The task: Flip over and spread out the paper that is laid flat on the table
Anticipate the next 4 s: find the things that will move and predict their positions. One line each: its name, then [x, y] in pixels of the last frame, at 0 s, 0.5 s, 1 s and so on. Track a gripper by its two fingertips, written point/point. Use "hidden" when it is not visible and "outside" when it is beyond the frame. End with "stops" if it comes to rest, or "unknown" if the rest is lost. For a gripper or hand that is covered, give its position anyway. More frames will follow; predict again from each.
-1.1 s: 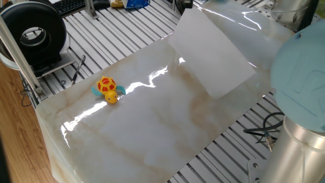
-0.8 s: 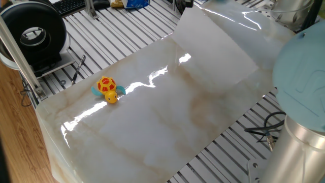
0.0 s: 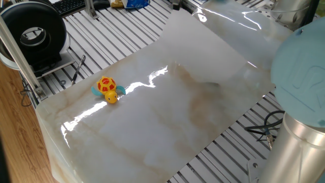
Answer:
white paper sheet: [201, 47] [187, 54] [142, 76] [138, 76] stops
gripper: [175, 12]/[179, 4] [166, 17]/[174, 3] [166, 18]/[172, 4] [167, 18]/[173, 5] [168, 17]/[172, 8] [174, 11]/[174, 11] [182, 10]/[182, 10] [185, 10]/[185, 9] [186, 9]/[186, 9]

